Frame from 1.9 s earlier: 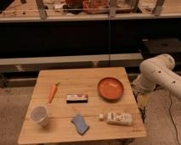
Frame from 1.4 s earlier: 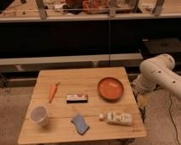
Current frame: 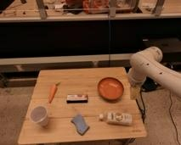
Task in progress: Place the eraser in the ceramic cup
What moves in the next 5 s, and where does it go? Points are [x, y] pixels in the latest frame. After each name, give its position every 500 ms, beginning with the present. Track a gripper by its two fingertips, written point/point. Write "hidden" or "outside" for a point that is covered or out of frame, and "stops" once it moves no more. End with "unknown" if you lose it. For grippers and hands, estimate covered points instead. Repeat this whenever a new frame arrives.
robot's right gripper: [132, 96]/[127, 77] [130, 95]/[125, 76] [128, 93]/[123, 75] [126, 92]/[121, 74] [124, 91]/[119, 73] [122, 89]/[117, 71] [120, 88]/[115, 70] [118, 87]/[114, 69] [117, 86]/[113, 68] [115, 85]/[111, 68] [114, 84]/[110, 67]

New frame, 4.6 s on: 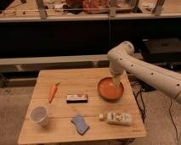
robot's right gripper: [115, 85]/[111, 68] [113, 84]/[109, 67] [111, 84]/[107, 67] [110, 84]/[106, 67] [108, 85]/[103, 67] [105, 85]/[100, 68] [101, 86]/[96, 69] [98, 87]/[91, 70] [95, 88]/[88, 71] [92, 89]/[86, 72] [89, 91]/[84, 74]

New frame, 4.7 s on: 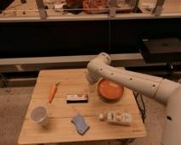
robot's right gripper: [91, 90]/[85, 73] [88, 92]/[84, 75] [88, 93]/[84, 76] [86, 95]/[84, 78] [85, 96]/[84, 79] [84, 97]/[83, 81] [82, 98]/[81, 82] [81, 99]/[80, 82] [80, 99]/[79, 83] [79, 99]/[78, 83] [78, 99]/[78, 84]

